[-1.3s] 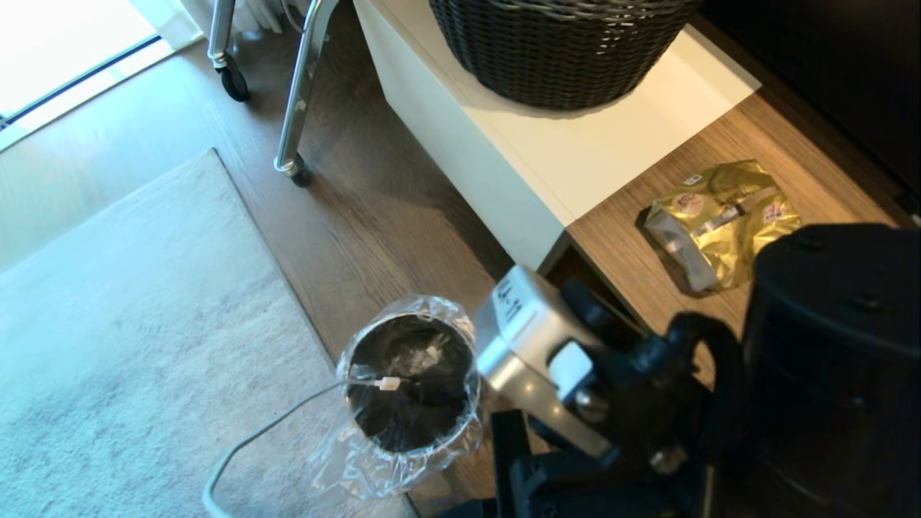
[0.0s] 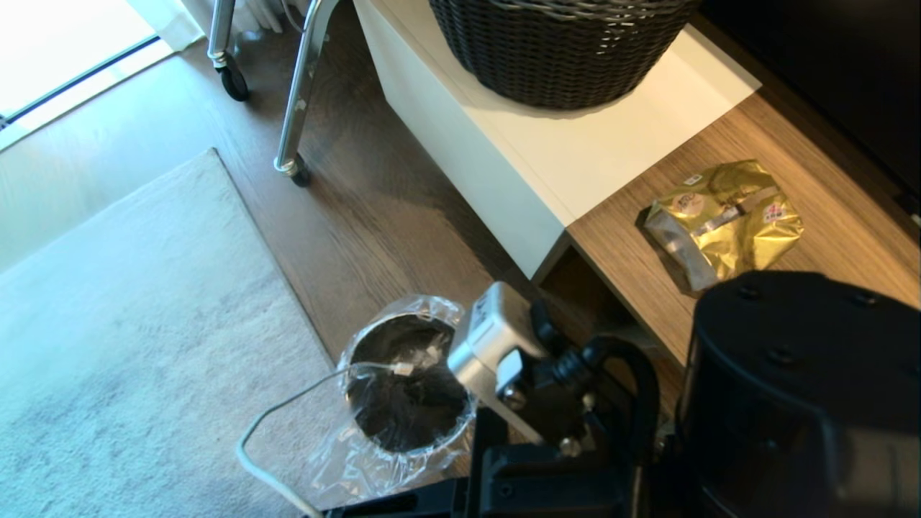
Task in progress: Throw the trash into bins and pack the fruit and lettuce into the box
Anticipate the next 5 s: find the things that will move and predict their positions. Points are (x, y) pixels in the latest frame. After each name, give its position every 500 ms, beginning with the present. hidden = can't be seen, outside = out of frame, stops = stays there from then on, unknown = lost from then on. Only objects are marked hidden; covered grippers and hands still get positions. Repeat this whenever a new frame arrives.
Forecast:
white charging cable: (294, 455) (308, 448) (323, 442) (337, 436) (338, 443) (339, 447) (350, 433) (363, 426) (369, 436) (385, 427) (390, 425)
robot's right gripper: outside outside (329, 480) (333, 456) (342, 471) (330, 471) (347, 435) (353, 432) (363, 444) (384, 438) (390, 434)

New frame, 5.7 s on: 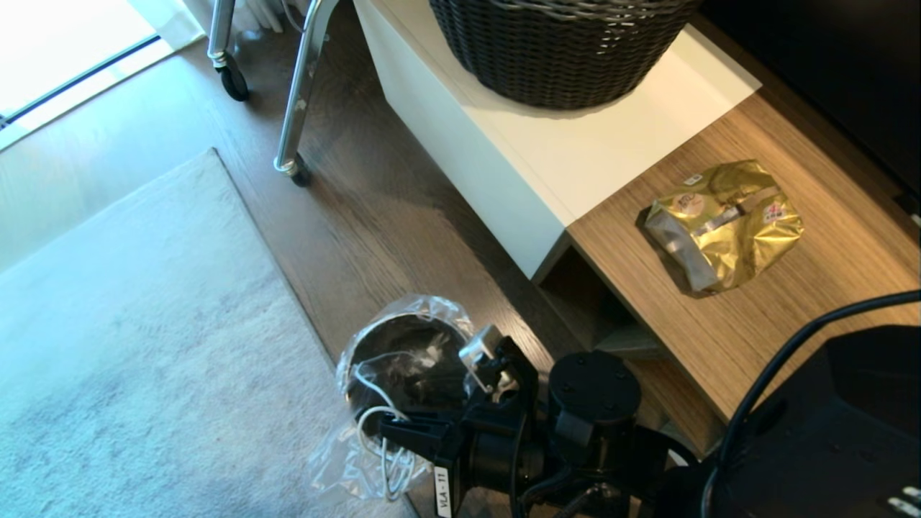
white charging cable: (386, 432) (415, 391) (425, 376) stops
robot's right gripper: (391, 439) (388, 425) (396, 418) (428, 374) (446, 342) (466, 317) (520, 297) (587, 257) (691, 238) (816, 220) (848, 194)

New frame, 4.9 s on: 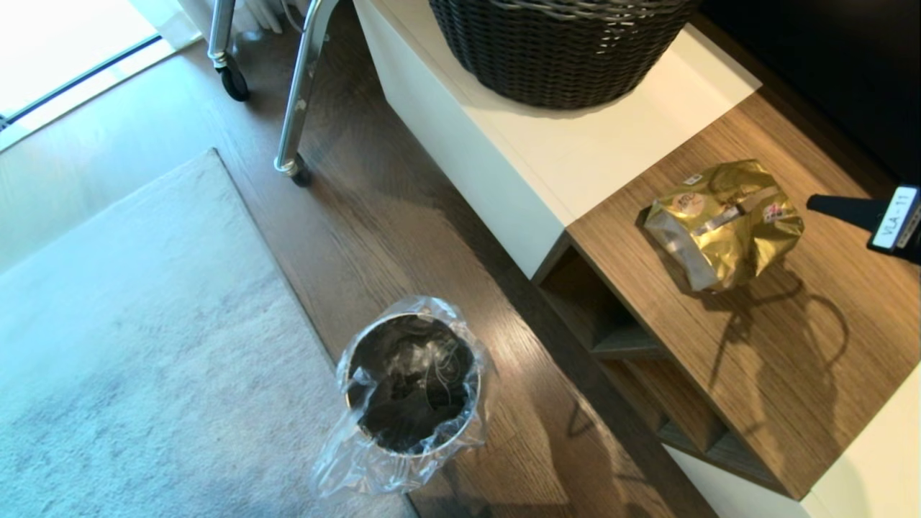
gold foil snack bag: (722, 226) (722, 226) (722, 226) (722, 226) (722, 226) (718, 226) (719, 224) (745, 218) (781, 235) (830, 296) (850, 397)
robot's right gripper: (849, 197) (845, 205) (844, 207) (815, 215) (792, 217) (782, 212) (780, 214) (806, 204) (866, 217) outside outside

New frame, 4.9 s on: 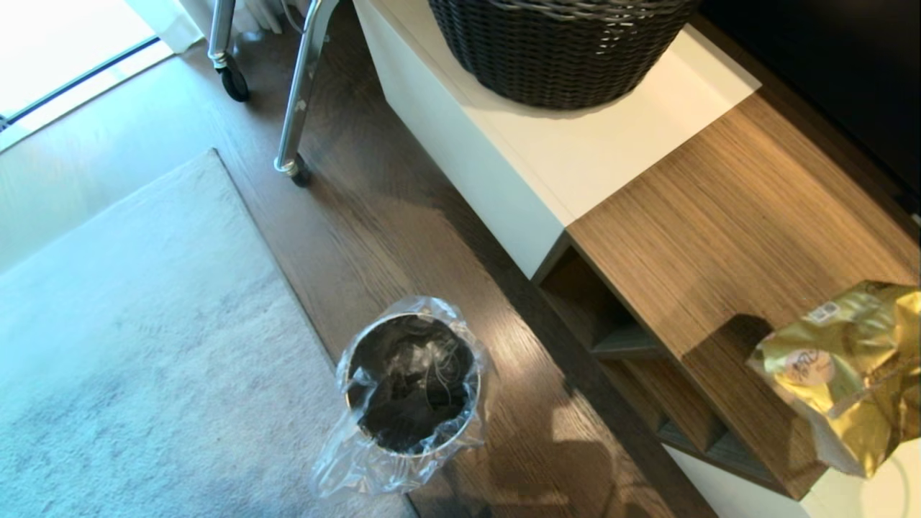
gold foil snack bag: (849, 373) (852, 463) (857, 482) (862, 496) (866, 507) stops

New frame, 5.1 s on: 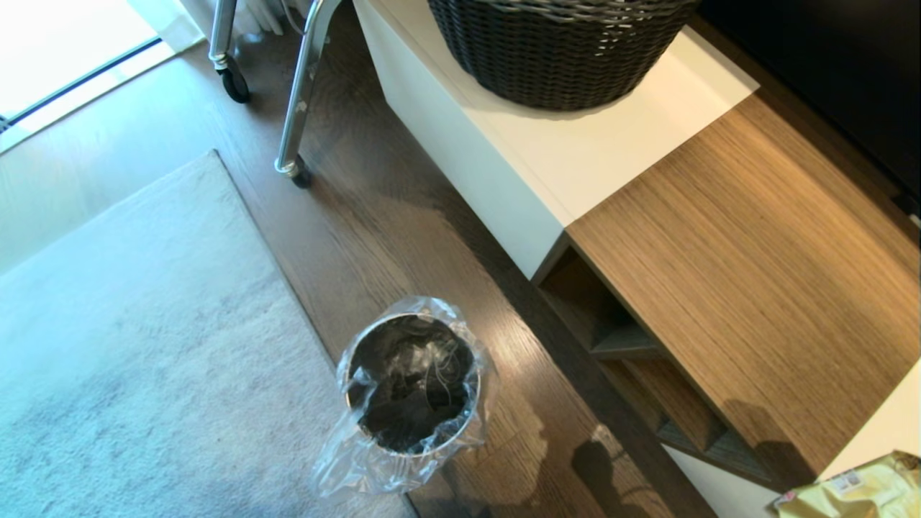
white charging cable: (429, 371) (429, 354) (430, 309) (430, 266) (432, 233) (432, 229) (432, 229) (432, 249) hidden hidden hidden

